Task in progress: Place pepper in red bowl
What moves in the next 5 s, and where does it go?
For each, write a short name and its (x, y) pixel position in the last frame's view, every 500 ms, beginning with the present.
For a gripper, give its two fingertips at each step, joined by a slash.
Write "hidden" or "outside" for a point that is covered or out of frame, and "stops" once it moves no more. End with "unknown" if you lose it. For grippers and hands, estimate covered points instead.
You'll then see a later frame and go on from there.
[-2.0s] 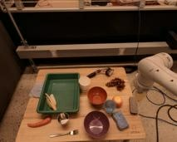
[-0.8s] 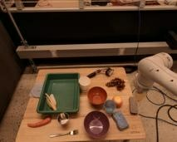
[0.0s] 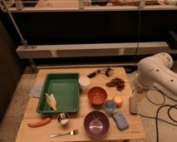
robot's right gripper: (136, 100)/(131, 84) (135, 101)/(129, 84) (120, 106)/(111, 89) (107, 115)/(95, 98) (107, 115)/(95, 97) (95, 109)/(80, 94) (70, 109)/(52, 96) (44, 114)/(23, 103) (22, 125)/(3, 118) (23, 129)/(7, 121) (28, 130)/(15, 120)

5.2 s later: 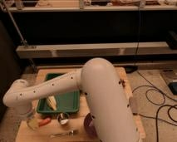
red-orange pepper: (39, 123) (39, 123) (39, 123) (39, 123) (39, 123) (35, 123) (31, 124) (17, 123) (10, 115) (19, 108) (31, 104)
robot's right gripper: (34, 130)/(22, 119) (38, 130)/(26, 120) (36, 132)/(24, 122) (37, 131)/(25, 122) (38, 130)/(28, 121) (33, 128)/(30, 126) (28, 129)/(27, 128) (10, 131)/(9, 130) outside (22, 110)/(20, 109) (27, 109)/(25, 108)

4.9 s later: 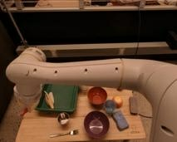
red-orange pepper: (31, 104) (32, 104) (53, 99) (77, 98) (91, 97) (98, 95) (93, 93) (90, 91) (90, 93) (89, 94) (91, 94)
robot's right gripper: (27, 109)/(25, 108) (27, 109)/(26, 108) (47, 103)/(46, 102) (73, 100)/(73, 99) (93, 96)/(93, 95) (94, 95)/(94, 94) (86, 93)/(85, 92) (85, 92)/(84, 91) (85, 94)/(85, 93) stops

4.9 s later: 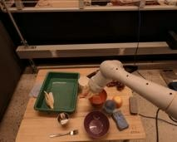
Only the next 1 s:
red-orange pepper: (90, 94) (94, 94) (95, 95)
robot's right gripper: (85, 95)/(84, 94) (90, 98)/(86, 91) (91, 99)/(86, 90)

